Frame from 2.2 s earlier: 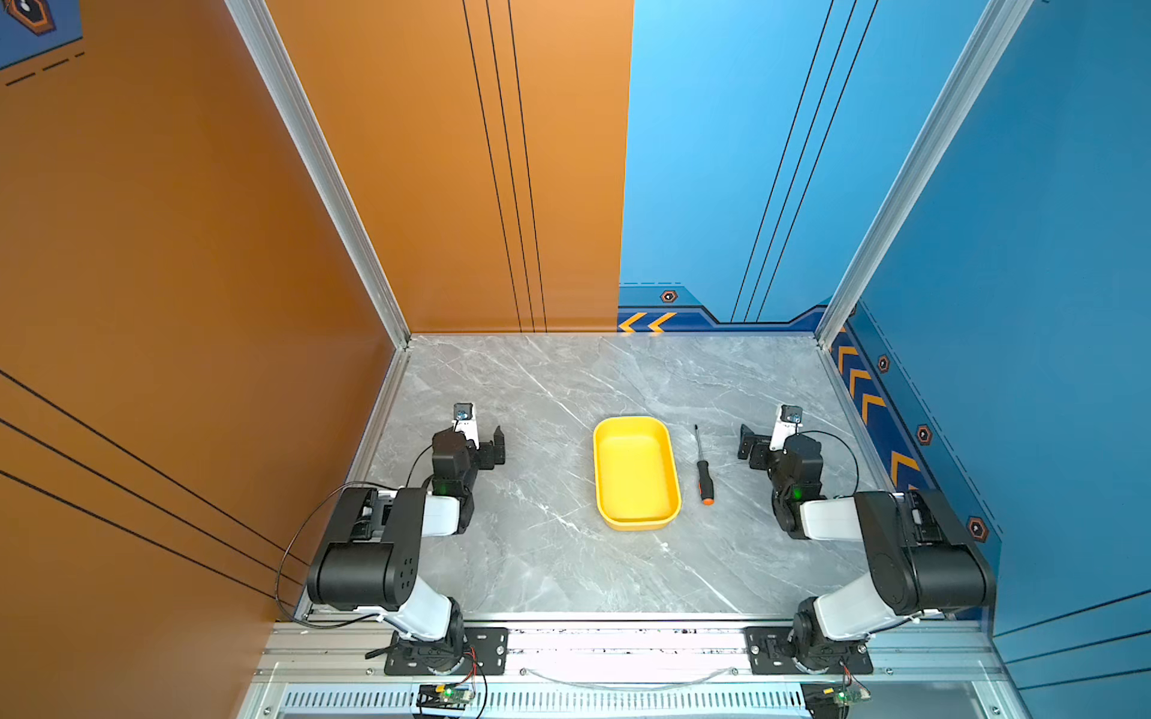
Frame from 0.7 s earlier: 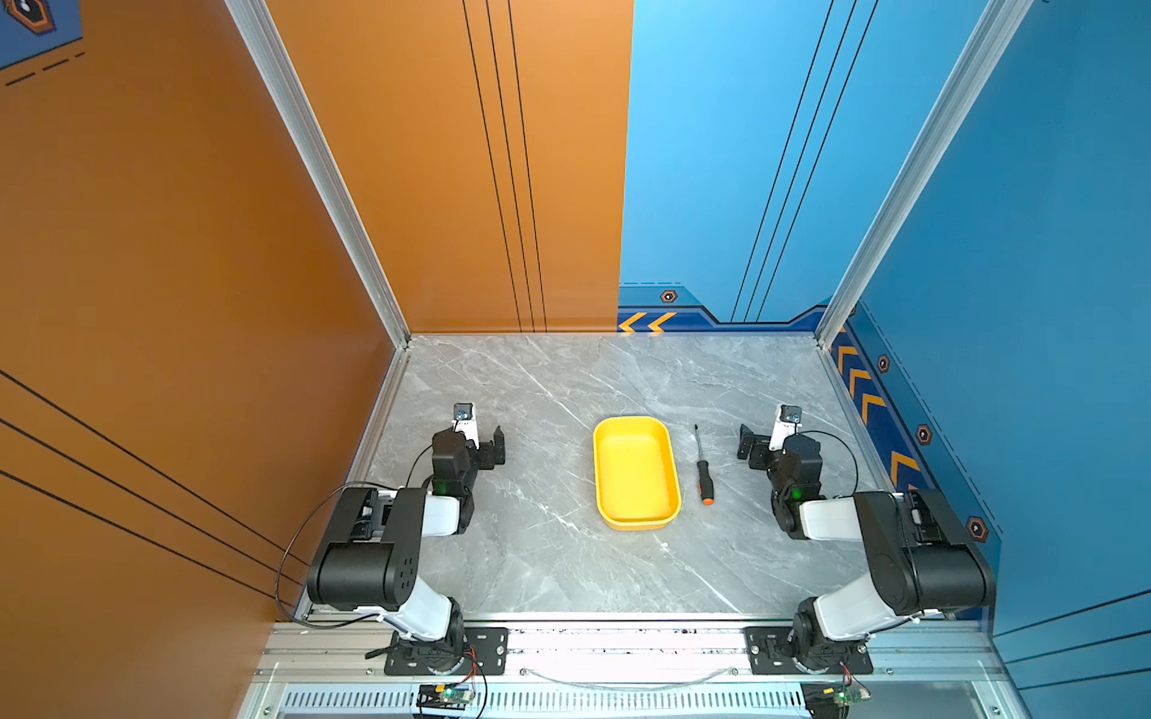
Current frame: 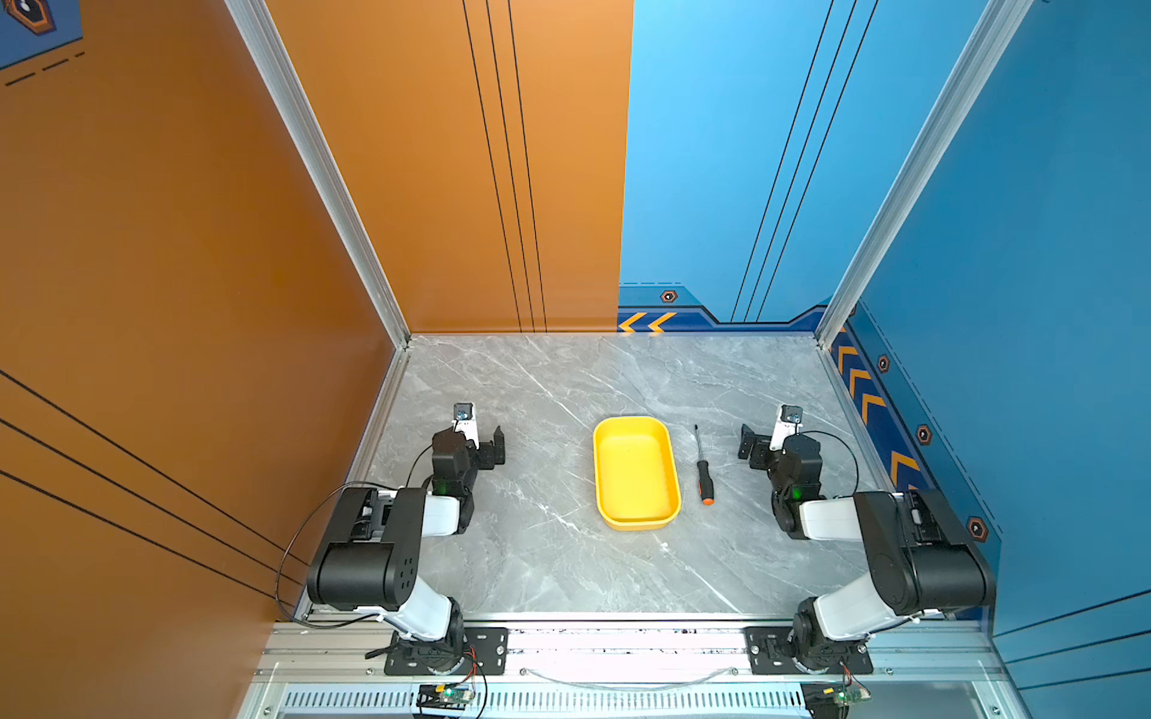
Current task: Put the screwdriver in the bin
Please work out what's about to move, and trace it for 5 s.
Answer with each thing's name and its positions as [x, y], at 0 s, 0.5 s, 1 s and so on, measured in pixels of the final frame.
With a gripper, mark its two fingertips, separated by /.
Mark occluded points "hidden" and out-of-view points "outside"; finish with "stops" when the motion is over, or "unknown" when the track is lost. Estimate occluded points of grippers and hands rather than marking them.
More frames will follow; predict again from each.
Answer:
left gripper: [498, 426]/[500, 444] [498, 426]/[500, 444] [499, 426]/[501, 444] [502, 428]/[503, 446] [532, 432]/[529, 453] [556, 438]/[551, 461] [563, 449]/[559, 470] [569, 457]/[565, 477] stops
right gripper: [743, 424]/[739, 451] [743, 424]/[739, 451] [743, 424]/[739, 451] [741, 425]/[738, 452] [714, 440]/[726, 462] [694, 455]/[717, 471] [692, 467]/[715, 476] [692, 476]/[714, 479] [696, 476]/[713, 477] [698, 476]/[712, 476] [700, 465]/[714, 465]

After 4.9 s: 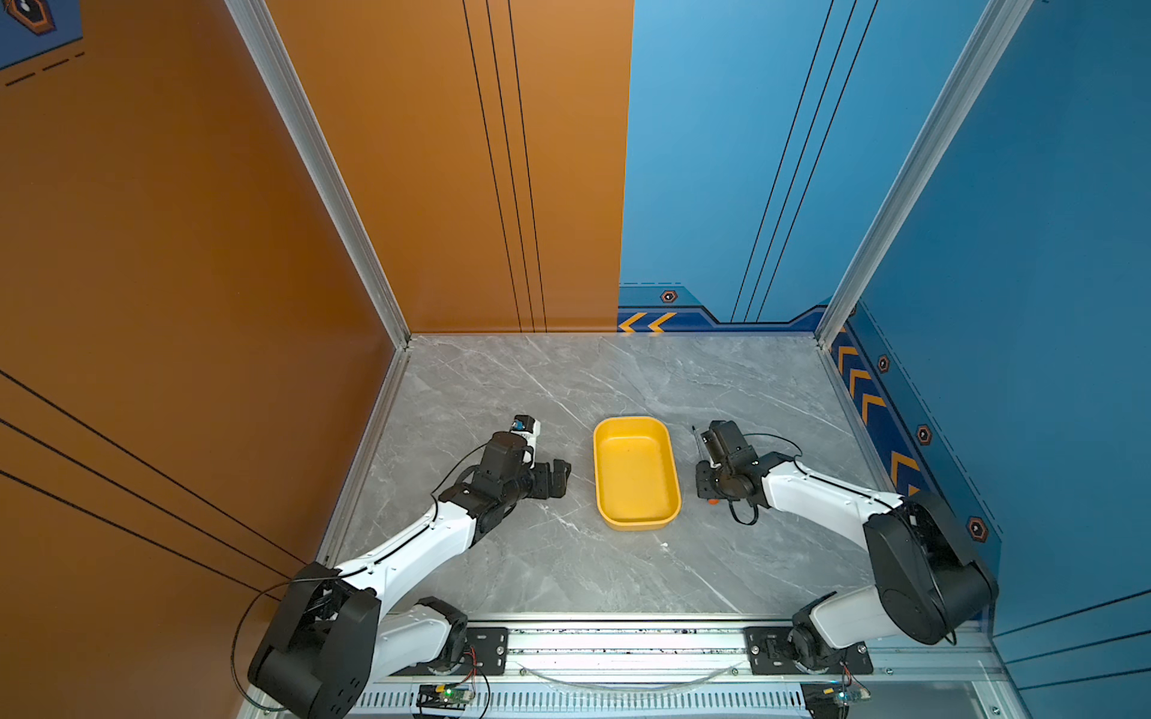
black-handled screwdriver: [703, 467] [707, 428] [681, 422] [667, 438] [653, 450] [637, 462] [631, 471] stops
right gripper: [700, 475]/[714, 475] [701, 439]/[716, 439] [674, 435]/[690, 435] [661, 452]/[677, 450] [647, 464]/[662, 463] [629, 476]/[646, 475] [626, 485]/[640, 483] [625, 491]/[641, 489] [622, 491]/[644, 489] [630, 478]/[652, 478] [679, 448]/[696, 456]

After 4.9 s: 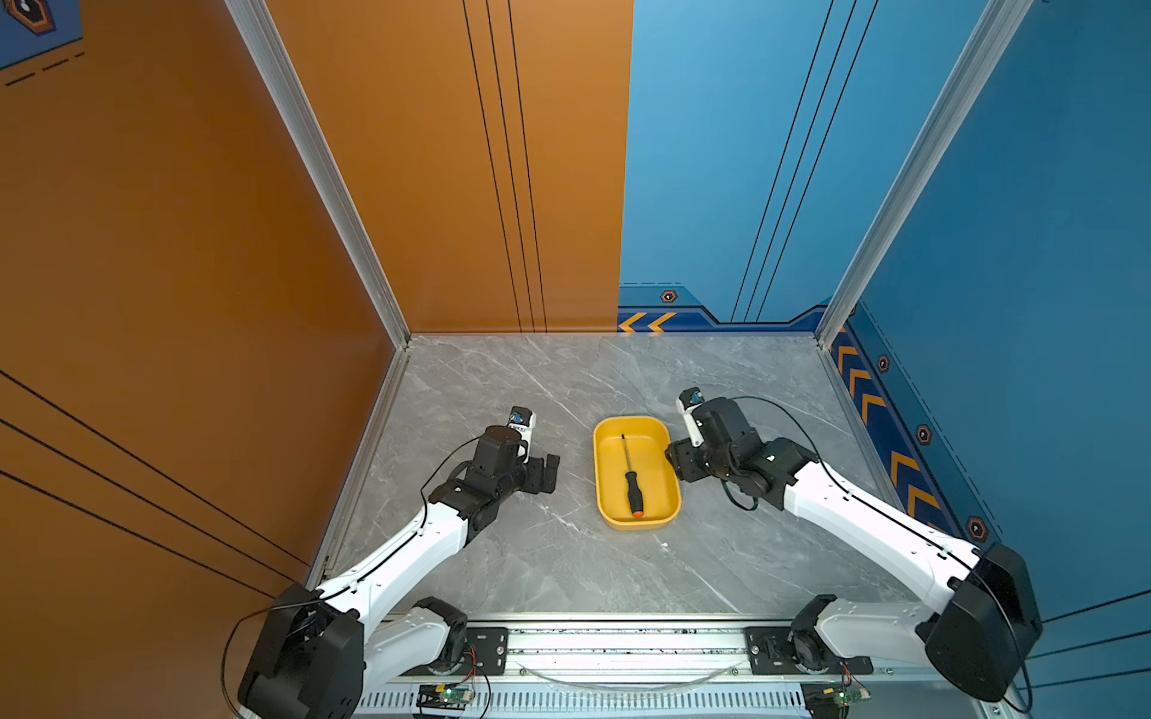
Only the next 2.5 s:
left gripper: [558, 455]/[554, 476] [518, 438]/[517, 460] [505, 431]/[505, 452] stops
right gripper: [667, 449]/[687, 455] [725, 442]/[732, 462] [758, 434]/[757, 463] [760, 428]/[754, 457] [748, 421]/[743, 450] [745, 422]/[741, 451]

